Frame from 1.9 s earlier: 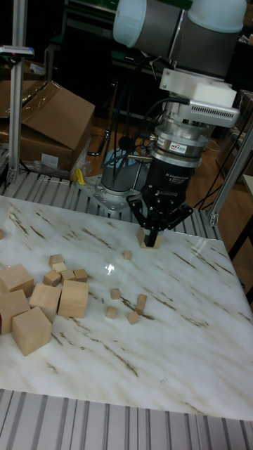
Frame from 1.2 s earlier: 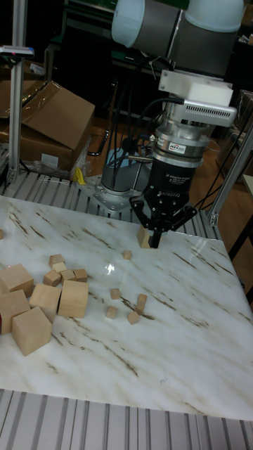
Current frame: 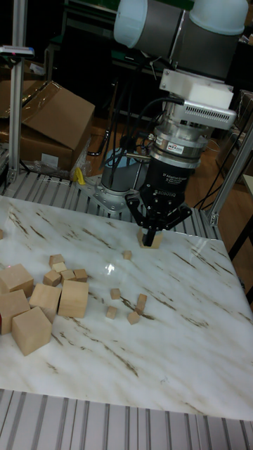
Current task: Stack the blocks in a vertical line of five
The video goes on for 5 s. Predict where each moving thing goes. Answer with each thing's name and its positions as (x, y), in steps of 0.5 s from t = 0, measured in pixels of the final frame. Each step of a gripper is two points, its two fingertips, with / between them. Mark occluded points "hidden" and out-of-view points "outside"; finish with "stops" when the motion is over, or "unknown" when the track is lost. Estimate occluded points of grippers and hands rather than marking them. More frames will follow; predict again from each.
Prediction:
black two-finger gripper: (145, 245)/(149, 246) (142, 267)/(145, 267) (138, 289)/(141, 289) (134, 302)/(137, 302) (129, 302)/(132, 302) (120, 304)/(131, 303) (118, 306)/(136, 304) (118, 307)/(140, 304) (113, 300)/(132, 298) (114, 296)/(131, 294) (111, 294)/(127, 292)

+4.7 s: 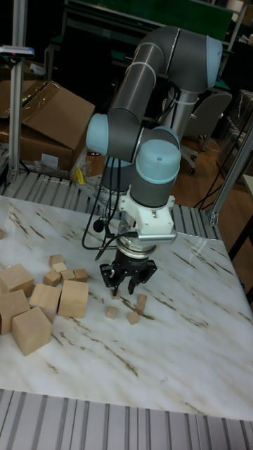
small wooden cube: (115, 294) (113, 293) (110, 292) (110, 292) (111, 291) (112, 290) (114, 290) (115, 290) (114, 297) (114, 304) (113, 310)
black two-finger gripper: (114, 295)/(131, 293) (110, 294)/(125, 292) (105, 293)/(119, 290) (105, 294)/(117, 291) (106, 295)/(116, 293) (108, 294)/(117, 293) (109, 294)/(119, 292) (110, 294)/(120, 293) (109, 301)/(120, 300) (108, 308)/(119, 308) (107, 313)/(119, 315)

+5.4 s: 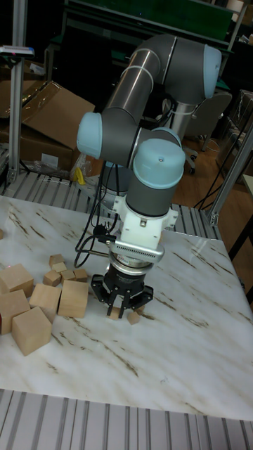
small wooden cube: (115, 314) (114, 311) (114, 308) (115, 307) (114, 307) (114, 307) (111, 307) (111, 307) (111, 307) (112, 309) (113, 309)
black two-finger gripper: (109, 315)/(120, 318) (108, 313)/(120, 315) (108, 310)/(120, 313) (109, 308)/(120, 311) (109, 309)/(120, 311) (108, 309)/(119, 311) (105, 309)/(117, 311) (104, 309)/(116, 311) (104, 309)/(116, 312) (106, 311)/(118, 313) (107, 311)/(119, 313)

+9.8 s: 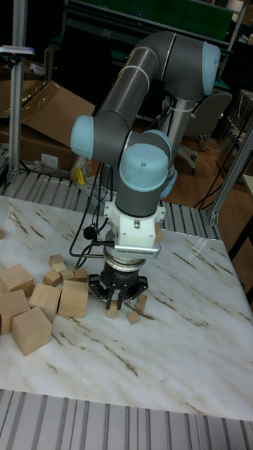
black two-finger gripper: (108, 308)/(119, 309) (107, 309)/(119, 310) (106, 310)/(120, 310) (106, 310)/(120, 310) (105, 310)/(119, 310) (104, 309)/(119, 310) (103, 306)/(120, 306) (101, 303)/(120, 303) (100, 301)/(121, 300) (100, 297)/(123, 296) (115, 295)/(132, 296)

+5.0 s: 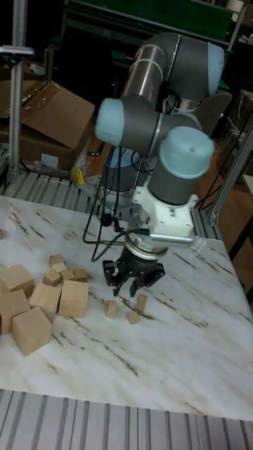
black two-finger gripper: (115, 295)/(132, 296) (122, 306)/(137, 305) (129, 316)/(142, 315) (129, 318)/(142, 317) (128, 319)/(141, 317) (127, 319)/(140, 316) (127, 318)/(140, 316) stops

